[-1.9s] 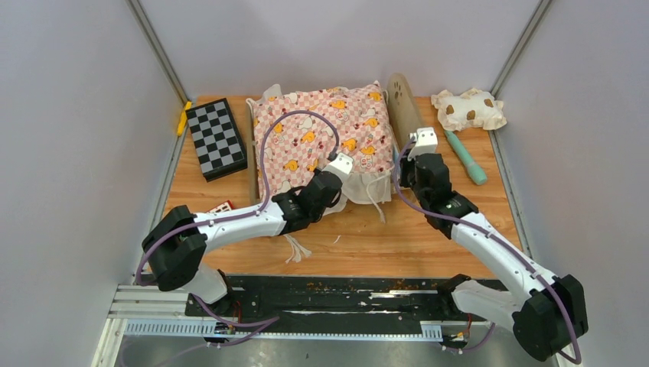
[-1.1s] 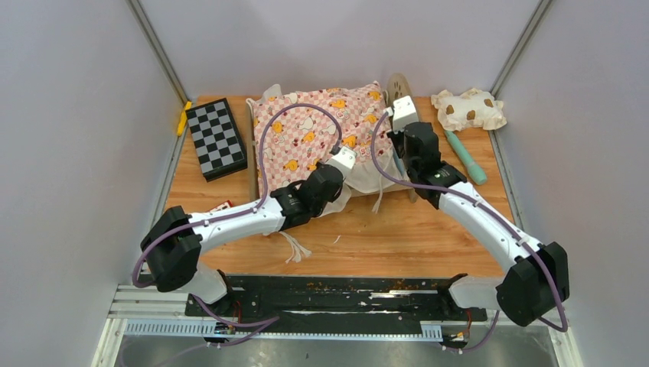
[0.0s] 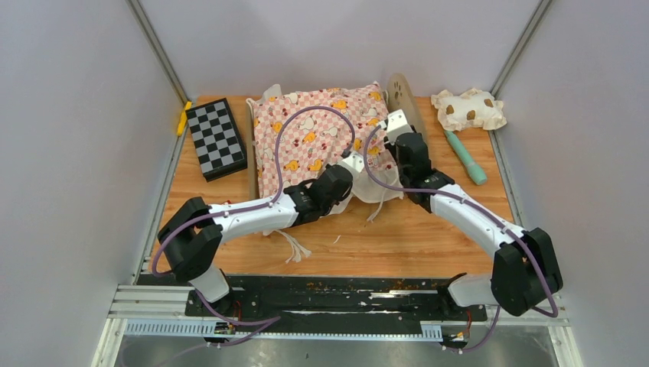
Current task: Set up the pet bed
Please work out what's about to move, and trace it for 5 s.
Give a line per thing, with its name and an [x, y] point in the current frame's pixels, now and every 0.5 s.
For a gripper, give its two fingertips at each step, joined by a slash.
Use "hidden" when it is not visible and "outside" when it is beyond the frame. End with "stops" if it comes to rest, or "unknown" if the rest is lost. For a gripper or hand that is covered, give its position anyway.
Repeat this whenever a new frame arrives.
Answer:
robot's left gripper: [334, 181]/[334, 181] [336, 181]/[336, 181] [339, 182]/[339, 182] [339, 182]/[339, 182] [342, 182]/[342, 182] [345, 179]/[354, 187] [342, 187]/[355, 198] [326, 192]/[340, 204] [310, 194]/[326, 207] [289, 193]/[310, 206] [281, 196]/[304, 209]
robot's right gripper: [404, 145]/[414, 142] [407, 144]/[423, 139] [419, 143]/[424, 141] [423, 138]/[426, 138] [428, 144]/[445, 143] [416, 178]/[432, 180] [408, 180]/[419, 182] [417, 173]/[420, 174] [414, 163]/[434, 168] [423, 141]/[446, 144] [414, 151]/[417, 151]

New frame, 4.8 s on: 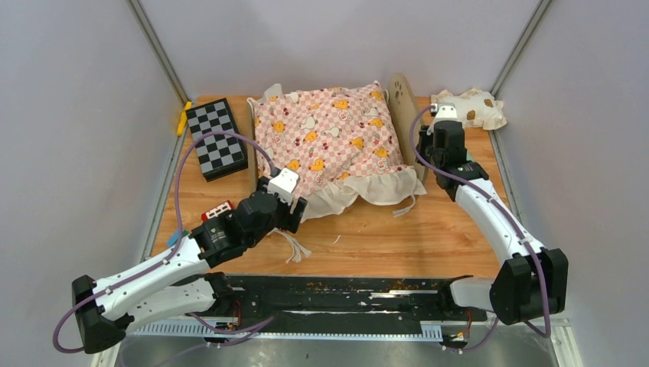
pink patterned ruffled cushion: [331, 150] [328, 142] stops
robot's left gripper: [281, 195]/[304, 208] [289, 200]/[311, 213] [295, 201]/[317, 215] [282, 198]/[306, 211] [276, 201]/[301, 214] [277, 202]/[302, 215] [278, 204]/[302, 218] stops
robot's right gripper: [419, 148]/[424, 148] [415, 150]/[420, 150] [411, 134]/[431, 135] [394, 193]/[408, 194] [383, 200]/[398, 202] [384, 190]/[398, 192] [388, 189]/[400, 191] [395, 189]/[400, 190] [398, 196]/[400, 196] [401, 209]/[403, 209] [403, 207]/[406, 208]

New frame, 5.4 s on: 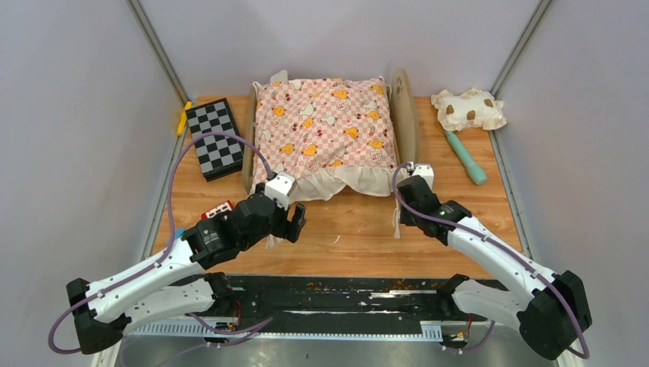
robot's right gripper: [405, 214]/[411, 214] [407, 207]/[420, 209] [401, 196]/[413, 199] [401, 193]/[408, 195] [407, 194]/[408, 194] [416, 196]/[417, 196] [407, 200]/[420, 202] [402, 194]/[413, 196] [406, 192]/[408, 193] [413, 190]/[414, 190] [409, 192]/[421, 194]

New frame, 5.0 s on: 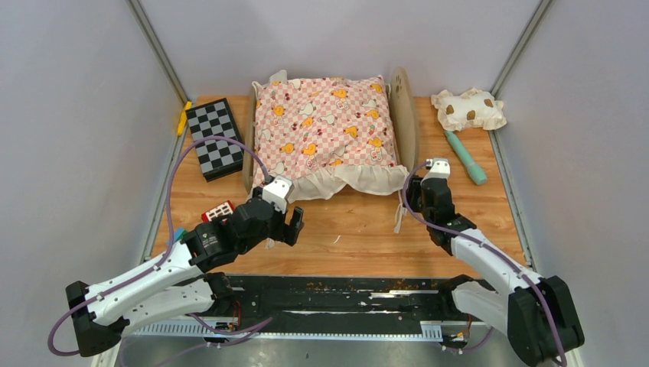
robot's right gripper: [407, 192]/[421, 193] [402, 189]/[411, 189] [408, 185]/[409, 186] [414, 178]/[416, 178] [393, 185]/[394, 185] [384, 184]/[385, 184] [403, 190]/[404, 191] [406, 199]/[413, 200] [401, 192]/[419, 195] [390, 214]/[406, 216] [392, 219]/[403, 220]

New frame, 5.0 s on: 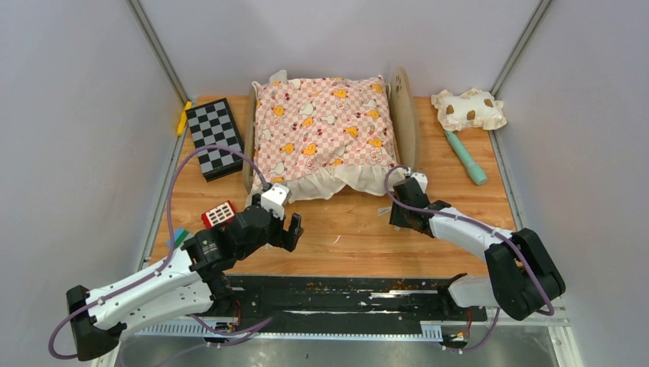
robot's left gripper: [279, 216]/[303, 229] [279, 218]/[303, 231] [282, 217]/[306, 231] [299, 201]/[322, 218] [303, 201]/[325, 218] [299, 202]/[322, 219] [298, 203]/[320, 220] [304, 200]/[326, 218] [335, 194]/[351, 218] [367, 200]/[376, 227] [390, 193]/[399, 219]
robot's right gripper: [393, 219]/[402, 220] [394, 222]/[396, 222] [400, 224]/[401, 224] [406, 225]/[408, 226] [395, 222]/[409, 223] [394, 220]/[407, 221] [398, 214]/[399, 214] [400, 216]/[401, 217] [403, 211]/[404, 212] stops

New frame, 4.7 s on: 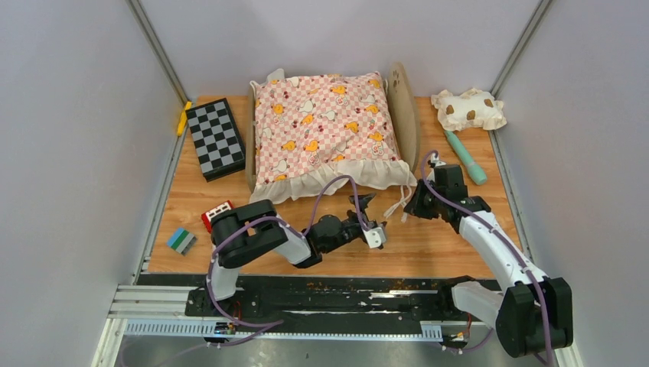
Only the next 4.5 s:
robot's left gripper: [378, 195]/[387, 221] [396, 197]/[403, 223] [394, 199]/[399, 222] [398, 193]/[405, 215] [401, 188]/[407, 209] [404, 193]/[408, 208] [409, 197]/[411, 210] [411, 201]/[413, 210] [408, 193]/[412, 207] [409, 200]/[409, 203]

